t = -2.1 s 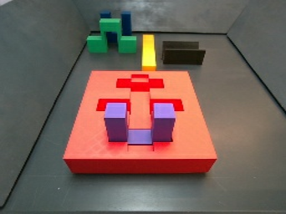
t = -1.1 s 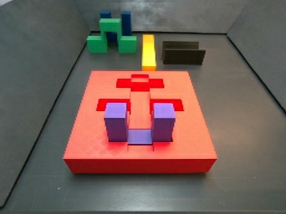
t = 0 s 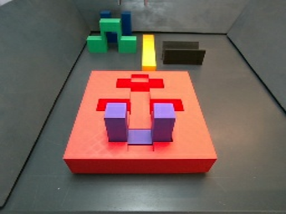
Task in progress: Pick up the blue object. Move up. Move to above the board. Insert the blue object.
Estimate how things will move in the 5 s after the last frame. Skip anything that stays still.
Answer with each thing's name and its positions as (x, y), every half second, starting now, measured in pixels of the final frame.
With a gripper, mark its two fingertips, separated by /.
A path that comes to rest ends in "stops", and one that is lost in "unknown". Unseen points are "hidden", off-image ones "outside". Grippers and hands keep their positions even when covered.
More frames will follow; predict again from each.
gripper: (145, 4)/(120, 4) (141, 11)/(117, 11) (140, 18)/(116, 17) (139, 22)/(116, 21) (132, 22)/(122, 22) (130, 23)/(120, 22) (129, 21)/(118, 21) (128, 21)/(117, 21) outside outside outside

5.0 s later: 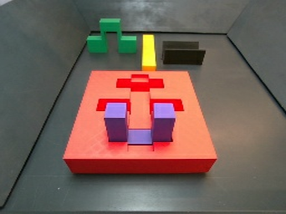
blue U-shaped block: hidden hidden hidden hidden (146, 3) (150, 23) (146, 44) (141, 58) (143, 59) (144, 61) (144, 65)
gripper: outside outside outside outside outside (181, 15)/(160, 14) (176, 40)/(157, 40) (168, 52)/(149, 52) (166, 53)/(147, 53) (169, 55)/(150, 56) (172, 56)/(154, 56)

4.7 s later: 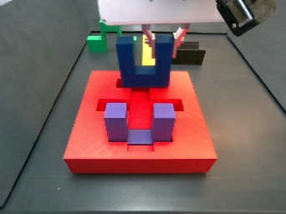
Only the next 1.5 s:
blue U-shaped block: (145, 61) (143, 67) (141, 72) (139, 77)
gripper: (172, 55)/(153, 55) (167, 57)/(148, 57) (164, 64)/(146, 65) (164, 75)/(147, 75)

